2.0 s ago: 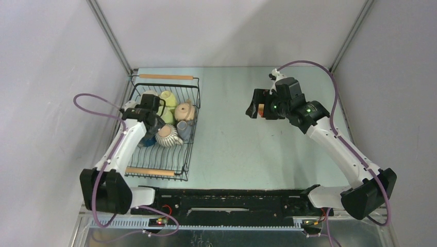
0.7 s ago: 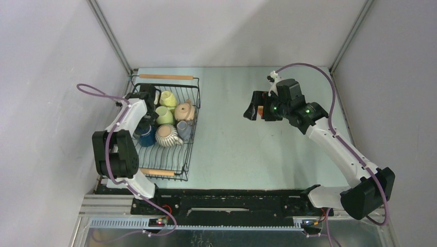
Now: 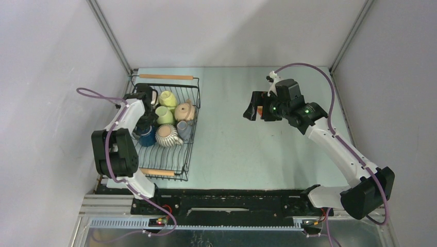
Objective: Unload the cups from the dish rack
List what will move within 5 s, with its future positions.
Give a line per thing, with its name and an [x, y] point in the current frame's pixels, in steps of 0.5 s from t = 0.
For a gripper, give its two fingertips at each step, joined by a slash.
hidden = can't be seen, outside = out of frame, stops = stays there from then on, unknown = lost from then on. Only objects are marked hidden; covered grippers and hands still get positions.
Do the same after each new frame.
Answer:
dark blue mug: [146, 136] [145, 136] [143, 135] [142, 134] [144, 129] [154, 122] [165, 117] [175, 110] [183, 103] [190, 100] [196, 101]
robot's left gripper: [138, 139]/[150, 126] [136, 138]/[148, 125] [132, 137]/[145, 124] [130, 138]/[145, 126] [134, 131]/[150, 119] [143, 122]/[159, 111] [156, 120]/[170, 107] [168, 115]/[180, 100] [175, 109]/[184, 93] [184, 107]/[192, 91] [190, 106]/[197, 90]
robot's right gripper: [245, 115]/[262, 115] [243, 116]/[260, 115] [238, 118]/[255, 116] [232, 115]/[249, 114] [227, 114]/[242, 113] [216, 114]/[230, 113] [202, 116]/[212, 114] [192, 116]/[202, 114] [190, 109]/[197, 107] [192, 109]/[197, 107] [196, 105]/[199, 103]

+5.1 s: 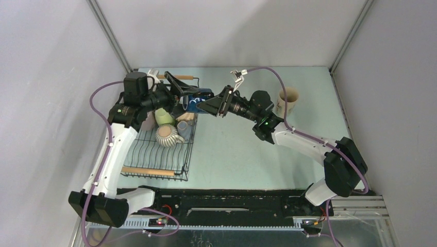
dark blue mug: [198, 101] [201, 101] [207, 101] [216, 103] [240, 111] [280, 109] [312, 107] [318, 107] [313, 104] [309, 108] [309, 108]
robot's left gripper: [192, 107]/[199, 90] [198, 104]/[201, 87] [201, 106]/[204, 89] [201, 99]/[201, 83] [197, 107]/[201, 93] [197, 121]/[211, 119] [195, 125]/[213, 129] [196, 130]/[214, 134] stops
robot's right gripper: [196, 105]/[199, 103] [199, 103]/[199, 103] [202, 105]/[203, 104] [210, 107]/[211, 107] [233, 116]/[234, 116] [275, 109]/[276, 109] [310, 105]/[310, 106] [312, 99]/[313, 100] [306, 100]/[306, 100] [304, 104]/[304, 105] [301, 102]/[305, 106]

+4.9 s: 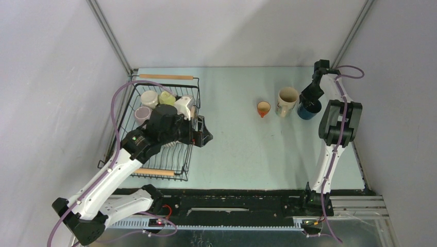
robot's left gripper: [195, 131]/[212, 136] [195, 132]/[212, 137] [194, 132]/[212, 137] [186, 125]/[206, 128] [165, 125]/[186, 121] [166, 124]/[184, 118] [173, 125]/[188, 120] [175, 127]/[189, 124] [174, 128]/[188, 125] stops
robot's right gripper: [302, 103]/[305, 106] [301, 97]/[308, 104] [313, 82]/[323, 92] [301, 87]/[318, 100] [280, 96]/[298, 105] [271, 100]/[290, 107] [269, 103]/[288, 110] [265, 105]/[284, 111] stops

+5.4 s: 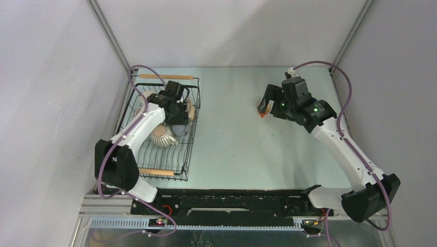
small grey-blue mug: [180, 128] [178, 123] [180, 117] [185, 112] [189, 107] [194, 104] [199, 101] [204, 100] [207, 100] [213, 105] [228, 111]
robot's left gripper: [173, 126]/[185, 124] [170, 122]/[182, 120] [169, 114]/[181, 112] [172, 110]/[184, 107] [179, 108]/[191, 105] [185, 105]/[195, 100] [191, 105]/[199, 98] [199, 104]/[203, 96] [202, 104]/[205, 96] [201, 107]/[207, 94] [196, 111]/[206, 102]
robot's right gripper: [259, 108]/[279, 113] [251, 109]/[271, 113] [227, 108]/[244, 109] [204, 115]/[218, 112] [196, 117]/[207, 113] [193, 112]/[201, 109] [197, 109]/[201, 108] [202, 107]/[204, 106] [204, 107]/[206, 107] [210, 108]/[210, 108] [227, 115]/[227, 115]

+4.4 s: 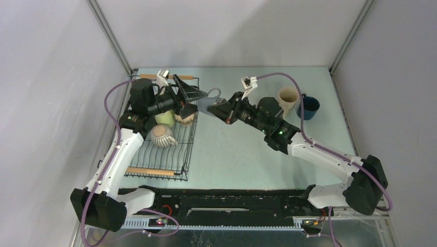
small grey-blue mug: [210, 104] [227, 112] [240, 105] [244, 103] [247, 105] stops
robot's left gripper: [201, 107]/[207, 94] [197, 111]/[206, 101] [192, 120]/[207, 117] [176, 127]/[193, 125] [174, 130]/[192, 128] [174, 131]/[192, 129] [174, 132]/[192, 129] [173, 131]/[191, 129] [165, 133]/[184, 127] [161, 138]/[176, 123] [163, 142]/[176, 127]
robot's right gripper: [209, 108]/[209, 108] [223, 113]/[224, 113] [238, 104]/[239, 104] [240, 105]/[240, 105] [243, 105]/[243, 105] [243, 110]/[243, 110] [239, 109]/[245, 107] [234, 105]/[248, 102] [235, 93]/[254, 91] [239, 98]/[258, 97] [244, 101]/[262, 100]

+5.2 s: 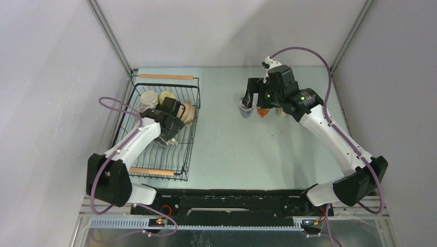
robot's left gripper: [166, 144]/[178, 130] [169, 147]/[177, 138] [173, 145]/[174, 144] [171, 142]/[172, 141] [165, 144]/[167, 142] [162, 133]/[162, 133] [161, 135]/[168, 130] [150, 142]/[161, 132] [152, 143]/[158, 138] [157, 142]/[157, 142] [153, 134]/[153, 134]
robot's right gripper: [244, 101]/[262, 101] [244, 103]/[262, 102] [244, 103]/[262, 103] [244, 103]/[262, 103] [242, 104]/[261, 103] [237, 106]/[254, 106] [236, 107]/[253, 107] [235, 108]/[252, 109] [236, 111]/[252, 112] [235, 111]/[252, 112] [230, 114]/[247, 114]

